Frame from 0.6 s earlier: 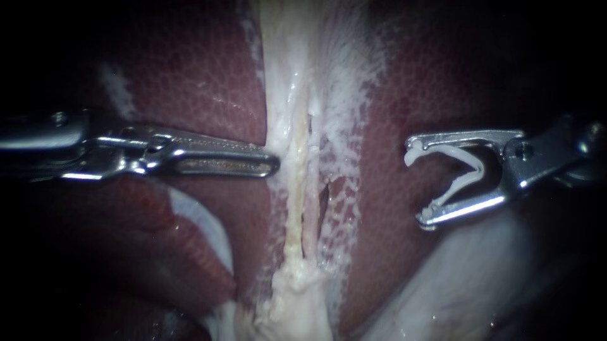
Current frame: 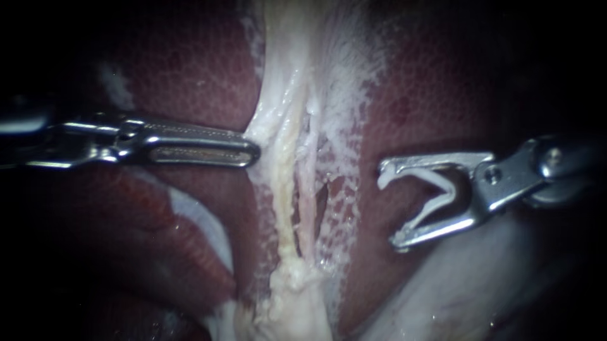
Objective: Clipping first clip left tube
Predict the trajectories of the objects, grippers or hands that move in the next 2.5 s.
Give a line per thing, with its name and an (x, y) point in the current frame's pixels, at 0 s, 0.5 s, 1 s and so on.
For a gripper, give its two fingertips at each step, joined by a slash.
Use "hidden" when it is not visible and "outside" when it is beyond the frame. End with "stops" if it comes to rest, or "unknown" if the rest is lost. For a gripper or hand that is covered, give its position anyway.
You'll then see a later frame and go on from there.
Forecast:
white surgical clip: (417, 199) (335, 256) (305, 259) (292, 255) (270, 265) (262, 269)
yellowish tissue tube: (285, 184) (268, 180) (266, 177) (265, 179) stops
left gripper: (257, 147)/(258, 156) (236, 143)/(237, 152) (236, 146)/(237, 156) (237, 147)/(238, 156) stops
right gripper: (381, 165)/(394, 247) (304, 226)/(312, 296) (275, 231)/(282, 298) (266, 228)/(268, 294) (242, 241)/(247, 305) (231, 249)/(242, 308)

